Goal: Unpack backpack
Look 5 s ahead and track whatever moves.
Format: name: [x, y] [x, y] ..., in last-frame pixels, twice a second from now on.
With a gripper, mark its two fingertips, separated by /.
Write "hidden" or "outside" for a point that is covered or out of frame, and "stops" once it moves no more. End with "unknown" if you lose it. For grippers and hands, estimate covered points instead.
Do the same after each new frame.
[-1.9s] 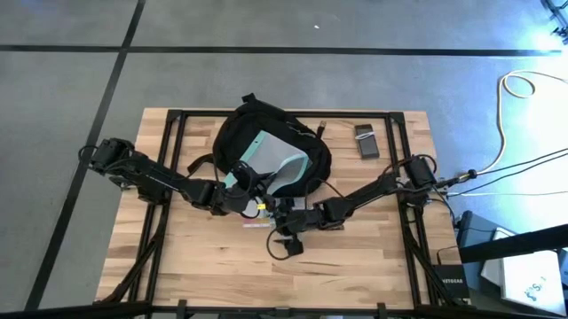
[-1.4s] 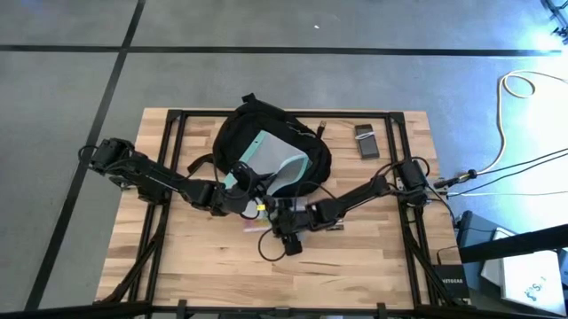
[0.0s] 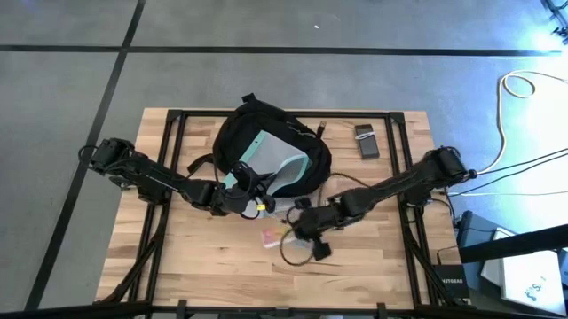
pack of colorful sticky tabs: [276, 237] [296, 183] hidden hidden hidden [294, 183] [294, 183] [289, 184] [284, 182] [280, 183] hidden
robot's right gripper: [295, 236]/[295, 236] [314, 192]/[314, 192] [293, 180]/[293, 180] [275, 189]/[275, 188] [288, 188]/[287, 177] [311, 194]/[311, 181] [316, 187]/[317, 187] [306, 186]/[306, 186] [297, 173]/[297, 173] [297, 177]/[297, 177] [287, 182]/[288, 181]

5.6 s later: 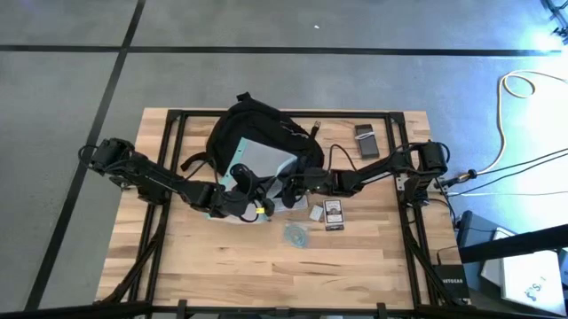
small white eraser: [316, 213] hidden hidden hidden hidden hidden hidden hidden [286, 203] hidden hidden
robot's right gripper: [275, 176]/[276, 176] [284, 173]/[284, 173] [305, 224]/[307, 210] [317, 219]/[323, 202] [312, 214]/[319, 198] [308, 214]/[314, 199] [309, 214]/[313, 201] [302, 218]/[304, 205] [283, 204]/[284, 189] [271, 190]/[272, 177] [267, 197]/[267, 177]

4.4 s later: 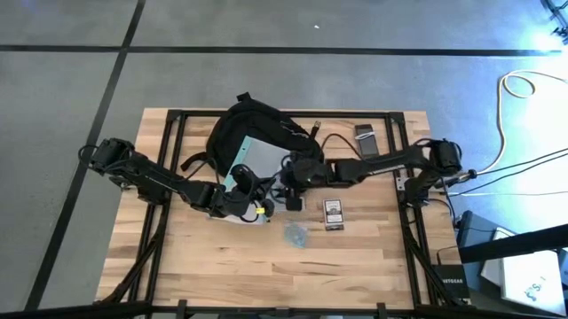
blue correction tape in clear wrapper: [296, 235] [296, 235] [296, 235] [296, 235] [296, 235] hidden hidden hidden hidden [288, 206] [287, 210]
robot's right gripper: [274, 190]/[275, 176] [266, 193]/[267, 174] [287, 202]/[286, 184] [302, 248]/[299, 231] [296, 248]/[294, 236] [299, 243]/[298, 234] [299, 241]/[298, 235] [297, 240]/[297, 238] [301, 235]/[301, 235] [295, 191]/[295, 191] [297, 208]/[297, 207]

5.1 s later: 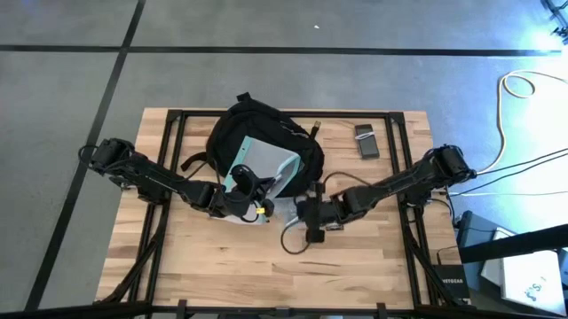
blue correction tape in clear wrapper: [287, 211] [283, 208] [282, 208] [285, 212] [291, 200] [294, 174] [286, 171] [277, 168] [272, 167] hidden hidden
robot's right gripper: [300, 214]/[300, 210] [290, 219]/[296, 198] [289, 216]/[292, 204] [289, 217]/[289, 215] [301, 203]/[301, 202] [299, 174]/[299, 174] [278, 172]/[278, 172] [278, 166]/[278, 166] [268, 173]/[268, 173] [259, 197]/[259, 197] [259, 209]/[257, 198]

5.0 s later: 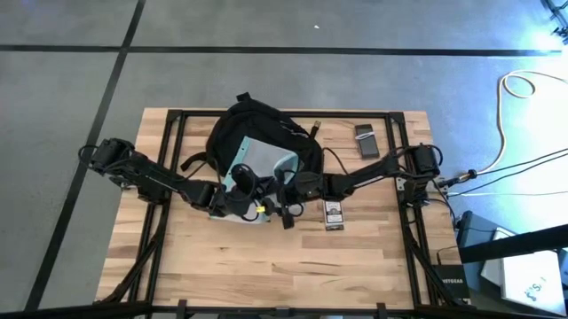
small black and white box: [334, 214] [334, 214] [334, 214] [333, 214] [331, 215] [329, 216] [331, 215] hidden hidden [310, 203] [295, 183]
robot's right gripper: [259, 209]/[257, 198] [282, 210]/[279, 185] [331, 213]/[340, 194] [328, 212]/[345, 203] [323, 214]/[341, 206] [316, 215]/[333, 206] [328, 215]/[344, 204] [329, 213]/[343, 201] [323, 214]/[334, 202] [307, 213]/[316, 197] [297, 189]/[301, 171]

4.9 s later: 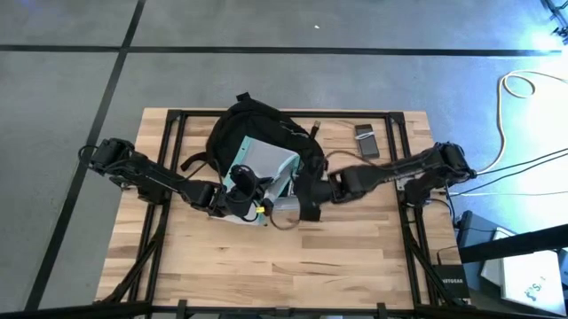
small black and white box: [295, 183] hidden hidden hidden [280, 180] [282, 181] [281, 180] hidden hidden hidden hidden
robot's right gripper: [298, 196]/[302, 177] [289, 185]/[293, 170] [268, 181]/[272, 165] [265, 184]/[269, 167] [270, 191]/[273, 172] [294, 185]/[296, 172] [297, 176]/[297, 174] [286, 175]/[286, 175] [268, 185]/[268, 185] [265, 198]/[265, 198] [279, 172]/[279, 172]

